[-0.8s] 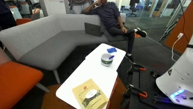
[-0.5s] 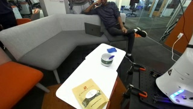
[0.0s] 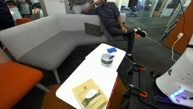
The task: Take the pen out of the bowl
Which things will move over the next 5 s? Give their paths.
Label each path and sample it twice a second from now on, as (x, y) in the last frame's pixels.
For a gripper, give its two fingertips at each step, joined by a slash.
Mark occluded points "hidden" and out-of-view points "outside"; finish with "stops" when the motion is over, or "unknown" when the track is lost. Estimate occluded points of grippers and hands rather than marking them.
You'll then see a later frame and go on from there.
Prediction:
white pen with blue cap: (109, 59) (109, 59) (109, 59) (109, 59) (109, 59) (109, 59) (109, 59) (109, 59) (108, 58) (108, 58) (105, 56)
gripper: (129, 7)/(133, 6) (111, 22)/(112, 25) (105, 38)/(106, 43) (107, 49)/(107, 53) (107, 49)/(106, 53) (108, 52)/(108, 56) (108, 53)/(108, 57) (108, 56)/(108, 58) (108, 58)/(108, 60) (108, 59)/(108, 59) (113, 54)/(113, 55)

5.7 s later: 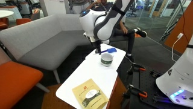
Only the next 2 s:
white pen with blue cap: (100, 52) (93, 59) (86, 66) (83, 70) (83, 70)
gripper: (100, 53)/(100, 54) (89, 59)/(89, 60) (85, 67)/(85, 68) (82, 71)/(83, 71) (81, 67)/(84, 70)

